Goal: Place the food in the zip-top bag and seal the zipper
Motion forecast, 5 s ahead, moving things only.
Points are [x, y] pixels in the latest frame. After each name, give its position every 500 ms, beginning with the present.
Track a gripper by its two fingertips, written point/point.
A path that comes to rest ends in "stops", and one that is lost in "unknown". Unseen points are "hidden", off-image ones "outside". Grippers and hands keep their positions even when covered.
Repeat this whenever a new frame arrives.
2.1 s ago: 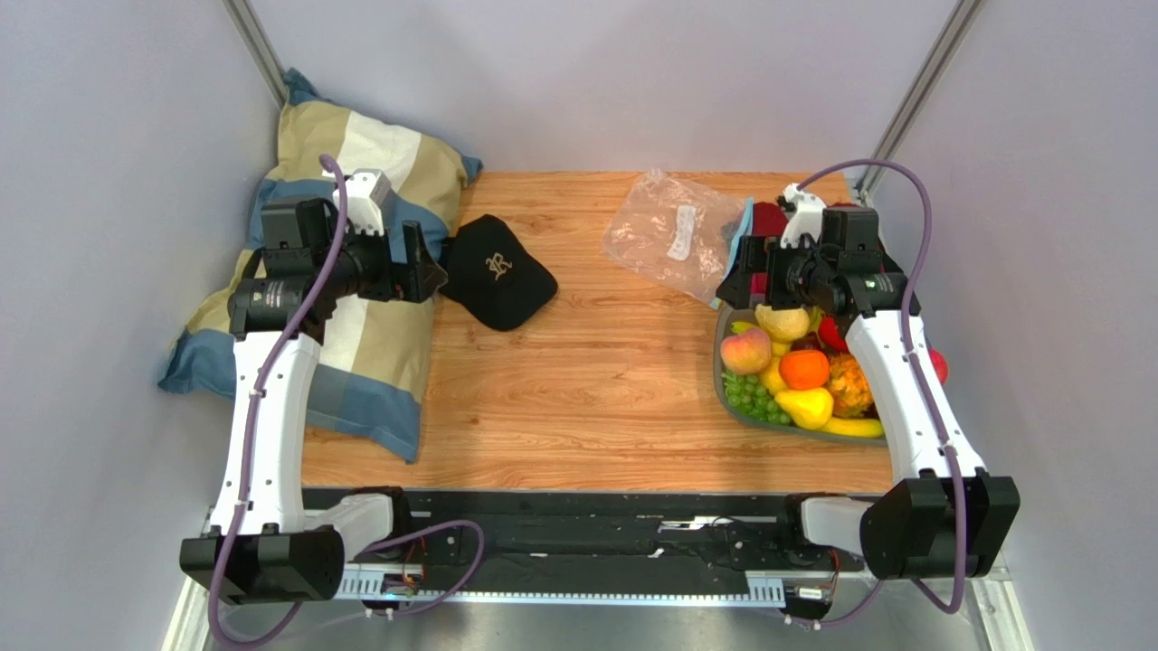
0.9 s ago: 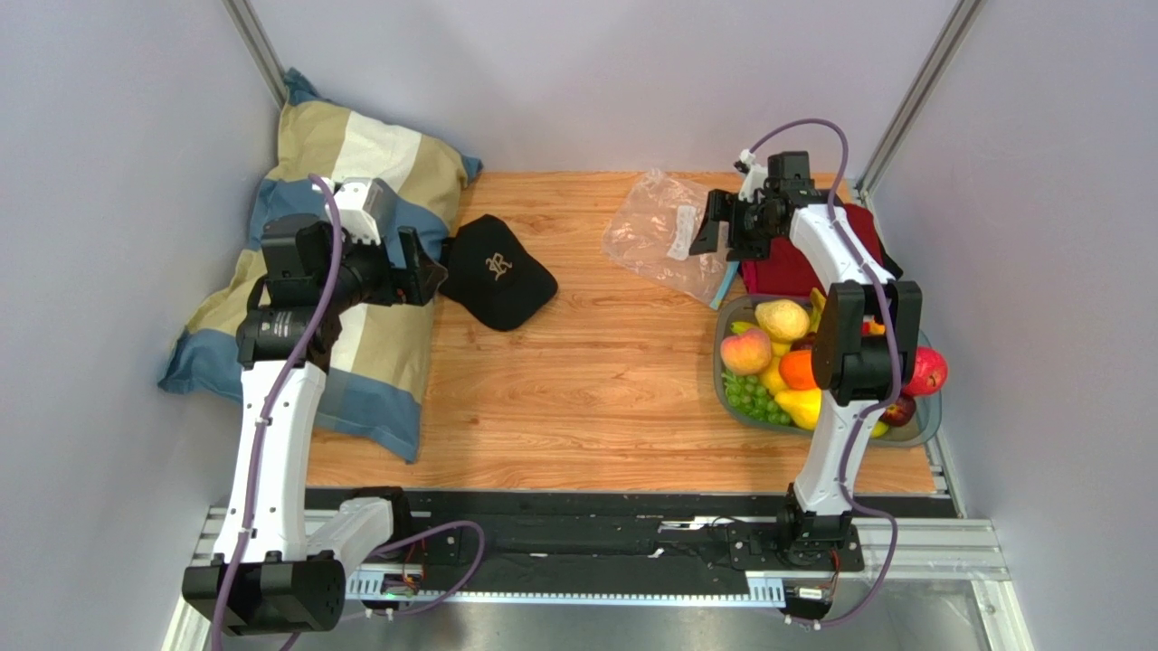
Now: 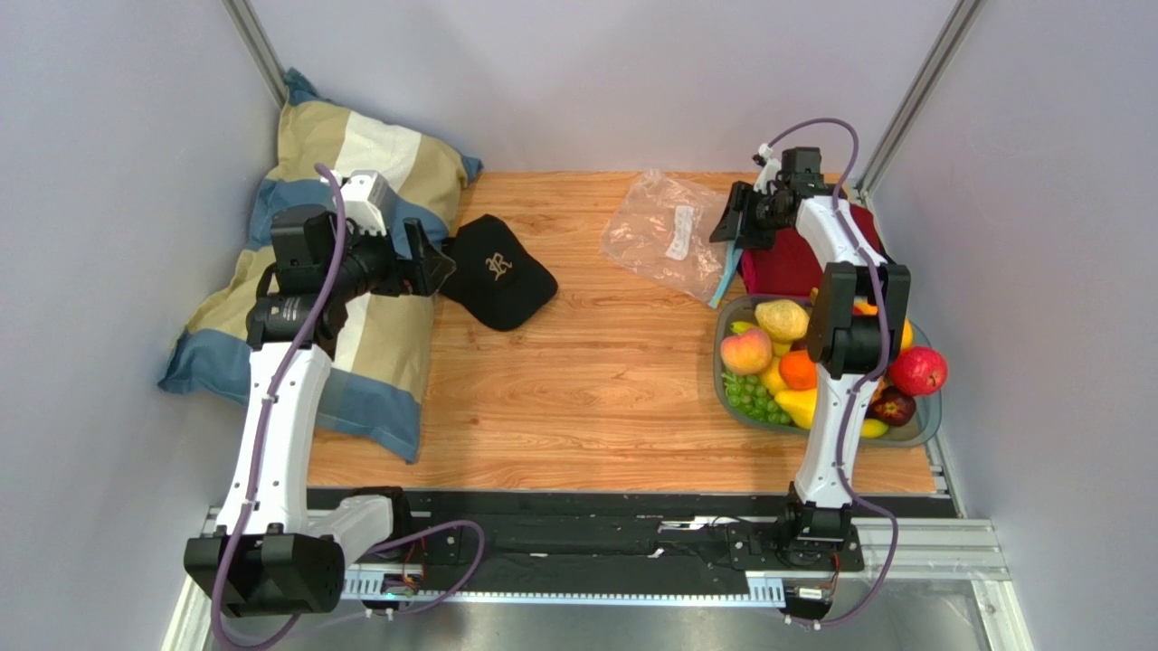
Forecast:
clear zip-top bag with blue zipper: [675, 237] [673, 230] [662, 233] [591, 340] [601, 359] [593, 372] [584, 380] [566, 382] [572, 375] [581, 369] [581, 369]
robot's left gripper: [406, 259]/[452, 263] [405, 245]/[449, 245] [386, 236]/[435, 241] [414, 250]/[458, 261] [529, 281]/[560, 305] [589, 312]/[612, 340] [564, 321]/[564, 321] [518, 343]/[518, 343] [544, 333]/[544, 333] [554, 326]/[554, 326] [555, 327]/[555, 327]
robot's right gripper: [714, 238]/[733, 244] [721, 215]/[721, 215] [665, 260]/[665, 260] [659, 327]/[659, 327] [642, 356]/[642, 356] [628, 377]/[628, 377] [650, 390]/[650, 390] [638, 362]/[637, 359] [654, 392]/[650, 337] [722, 348]/[758, 304] [721, 350]/[763, 326]

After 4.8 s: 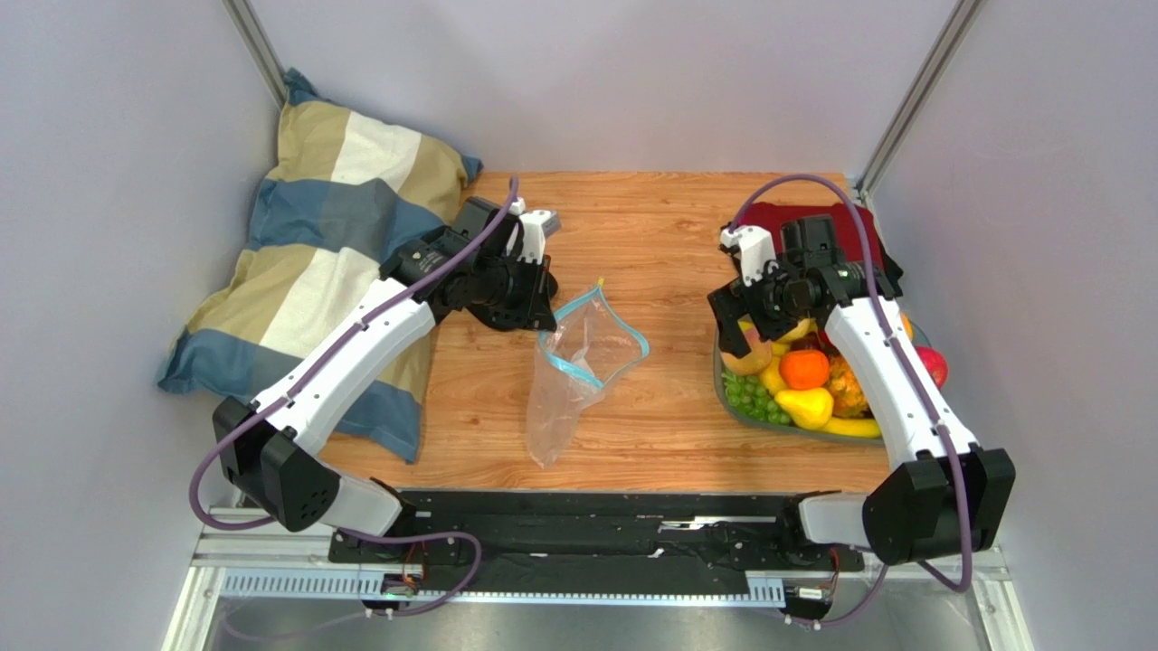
clear zip-top bag with blue zipper: [581, 369] [581, 369] [581, 369] [581, 372] [591, 371] [589, 371] [591, 370] [602, 360] stops
peach: [746, 349] [746, 349] [746, 349] [700, 284] [628, 335] [585, 377] [569, 402] [578, 396] [584, 389] stops
robot's left gripper: [555, 327]/[555, 327] [555, 326]/[555, 326] [556, 327]/[556, 327] [563, 330]/[563, 330] [582, 330]/[582, 330] [581, 330]/[581, 330] [582, 330]/[582, 330] [565, 327]/[565, 327] stops
robot's right gripper: [723, 346]/[765, 320] [725, 362]/[768, 340] [730, 363]/[766, 346] [691, 303]/[718, 280] [620, 364]/[627, 326] [611, 373]/[623, 325] [645, 356]/[664, 332] [658, 336]/[658, 336] [708, 319]/[738, 294] [771, 381]/[812, 352] [781, 381]/[825, 354]

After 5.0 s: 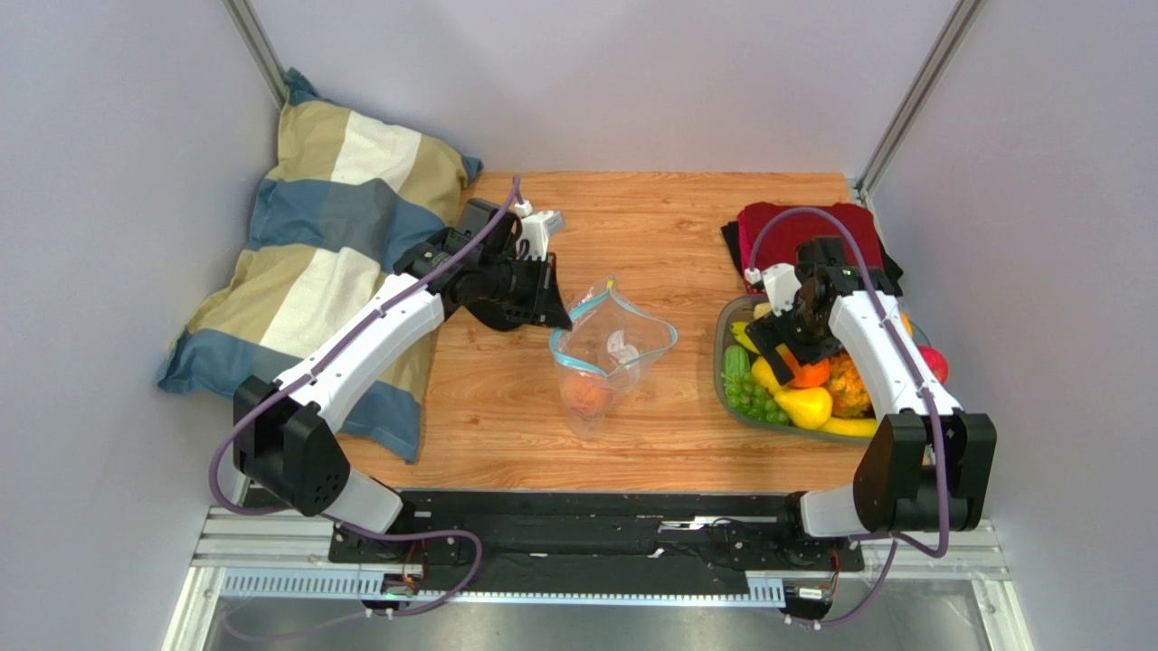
orange: [805, 369] [763, 336] [664, 319] [611, 363] [613, 369] stops
red apple: hidden hidden [841, 327] [841, 327] [841, 327] [841, 327] [841, 331] [841, 314] [706, 276] [614, 337] [580, 362]
robot's right gripper: [782, 380]/[825, 354] [764, 335]/[796, 317] [647, 335]/[657, 300] [619, 347]/[634, 295] [792, 315]/[837, 291] [835, 334]/[882, 315] [825, 348]/[867, 330] [834, 339]/[865, 325] [717, 298]/[737, 269] [624, 371]/[628, 320] [683, 310]/[711, 263]

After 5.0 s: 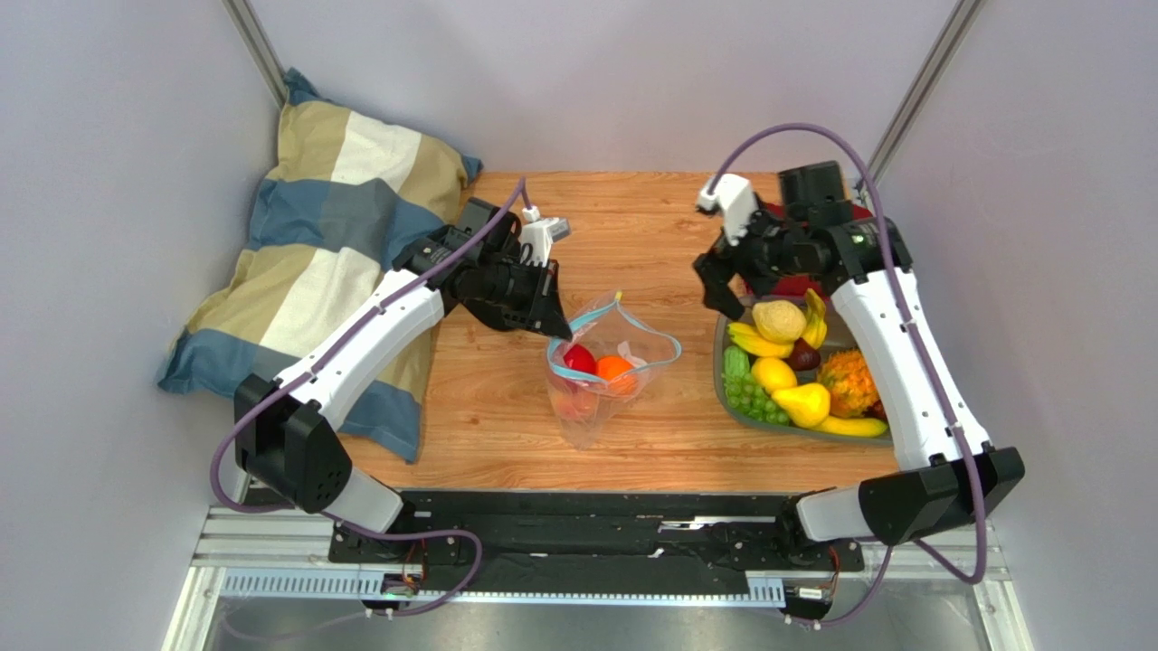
pale yellow pear: [778, 320] [778, 320] [782, 322] [763, 279] [634, 308] [614, 372] [603, 383] stops
bright yellow pear: [803, 403] [803, 403] [803, 403] [803, 403] [803, 403] [803, 403] [803, 403] [804, 402] [801, 375] [688, 288] [603, 357]
robot's right gripper: [705, 303]/[738, 260] [759, 330]/[797, 302] [763, 334]/[799, 309] [752, 299]/[781, 280] [632, 330]/[643, 294] [633, 335]/[653, 286] [772, 372]/[806, 337] [794, 422]/[827, 392] [803, 385]/[827, 364] [685, 315]/[696, 278] [615, 365]/[624, 311]

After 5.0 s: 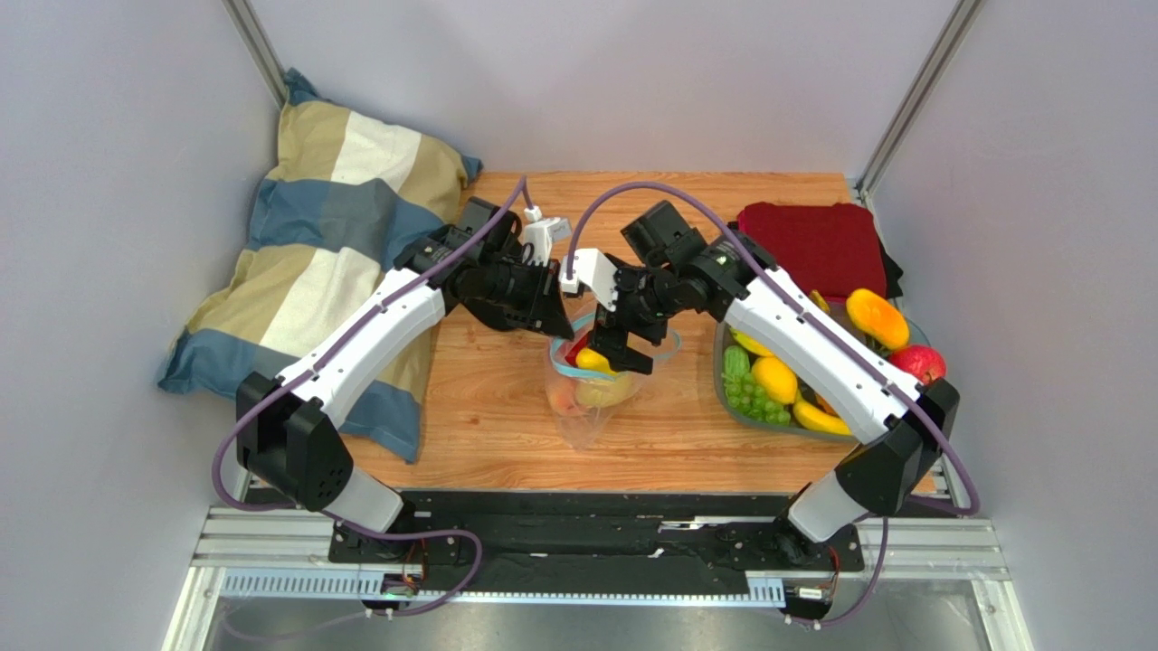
peach: [568, 392] [566, 394] [567, 402] [577, 421] stops
pale yellow pear: [604, 385] [608, 389] [607, 399] [612, 417] stops
green grape bunch: [753, 398] [753, 398] [753, 398] [753, 398] [753, 398] [753, 398] [753, 399] [751, 392] [743, 359] [695, 294] [615, 329]
yellow lemon: [774, 380] [774, 380] [774, 380] [774, 380] [775, 380] [777, 382] [778, 382] [775, 388] [765, 403] stops
robot's right gripper: [615, 366]/[623, 314] [658, 340]/[682, 294] [664, 342]/[664, 342] [655, 354]/[655, 354] [708, 340]/[732, 309] [741, 392]/[759, 366] [737, 394]/[753, 368] [741, 390]/[741, 390] [745, 342]/[745, 342] [714, 257]/[714, 257] [613, 314]/[613, 314]

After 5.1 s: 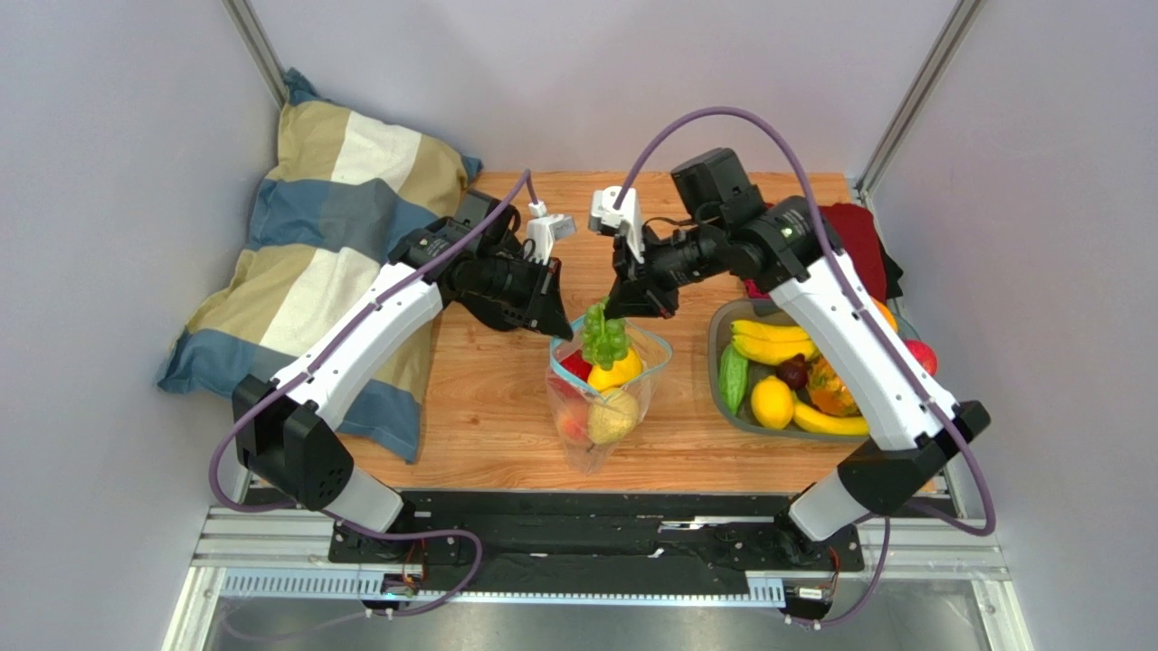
bright yellow pear: [615, 365] [616, 363] [615, 363] [615, 363] [615, 363] [615, 363] [615, 363] [615, 363] [617, 363] [627, 372] [642, 385]
green grape bunch: [603, 336] [579, 389] [579, 383] [579, 383] [579, 383] [579, 383] [579, 383] [579, 384] [577, 386] [579, 392] [579, 400]
yellow lemon: [773, 401] [773, 401] [773, 401] [773, 402] [774, 405] [769, 396] [703, 317] [621, 317] [609, 372] [607, 383] [603, 385]
robot's left gripper: [572, 337]/[572, 337] [571, 336]/[571, 336] [571, 336]/[571, 336] [571, 338]/[571, 338] [570, 340]/[570, 340] [570, 340]/[570, 340] [570, 340]/[570, 340] [570, 340]/[570, 340] [570, 340]/[570, 340] [577, 327]/[577, 327] [599, 337]/[603, 338]
robot's right gripper: [607, 312]/[607, 312] [612, 366]/[615, 319] [753, 324]/[779, 296] [772, 414]/[807, 396] [761, 415]/[799, 402] [758, 405]/[786, 396] [721, 324]/[745, 304] [625, 339]/[637, 307] [635, 348]/[654, 307] [645, 358]/[645, 358] [616, 361]/[616, 361]

